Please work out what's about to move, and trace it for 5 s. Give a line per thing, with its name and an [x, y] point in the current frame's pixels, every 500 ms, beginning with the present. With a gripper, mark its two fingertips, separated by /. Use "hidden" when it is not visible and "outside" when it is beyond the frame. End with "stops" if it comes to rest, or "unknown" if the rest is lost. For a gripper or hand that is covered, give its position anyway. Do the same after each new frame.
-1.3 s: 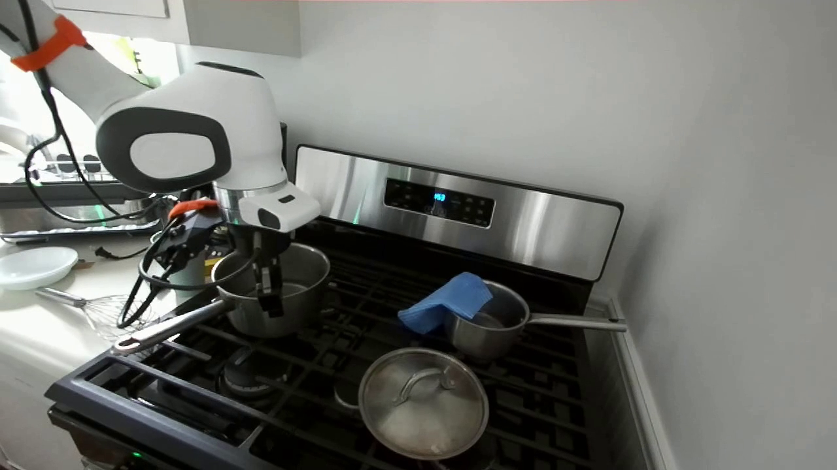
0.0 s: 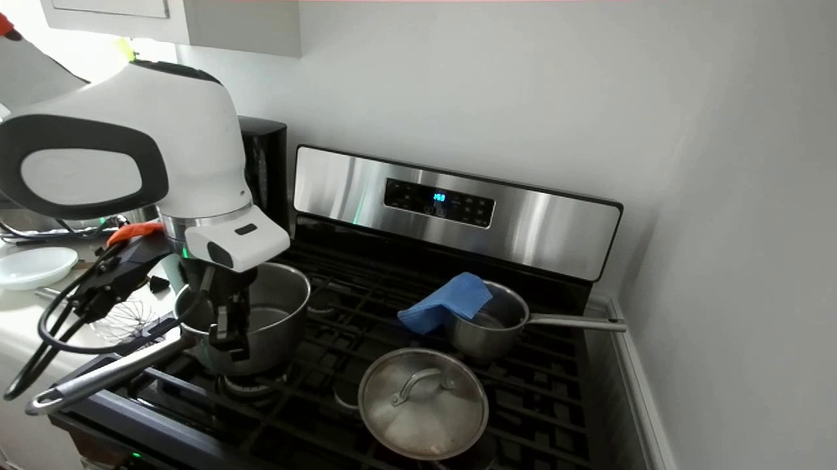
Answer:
steel pot lid: [424, 403] [424, 403] [424, 403] [424, 403] [424, 403] [424, 403] [424, 403] [428, 407] [428, 402] [420, 376] [383, 328]
gripper: [243, 360]/[244, 354] [243, 374]/[248, 343] [284, 300]/[277, 267] [290, 291]/[282, 259] [349, 326]/[347, 283] [398, 381]/[395, 335] [424, 404]/[418, 366] [434, 402]/[431, 388] [434, 397]/[432, 389] [430, 368]/[428, 361] [397, 318]/[395, 312]

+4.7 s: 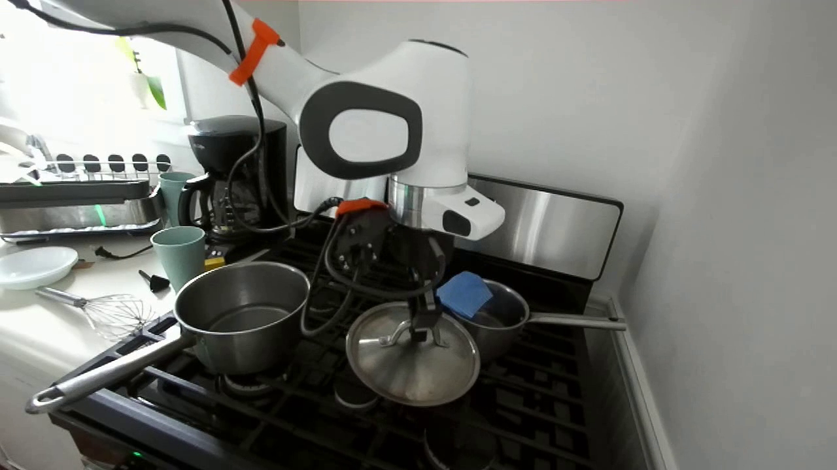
steel pot lid: [413, 354] [357, 306] [302, 291] [248, 279] [241, 282] [239, 287] [243, 293] stops
gripper: [420, 344]/[418, 338] [369, 297]/[368, 291] [300, 270]/[299, 265] [257, 265]/[255, 261] [248, 270]/[246, 266] [244, 276]/[242, 272] [249, 282]/[248, 278] [252, 282]/[250, 279] [251, 282]/[249, 279] [246, 285]/[244, 281] [247, 288]/[242, 277]

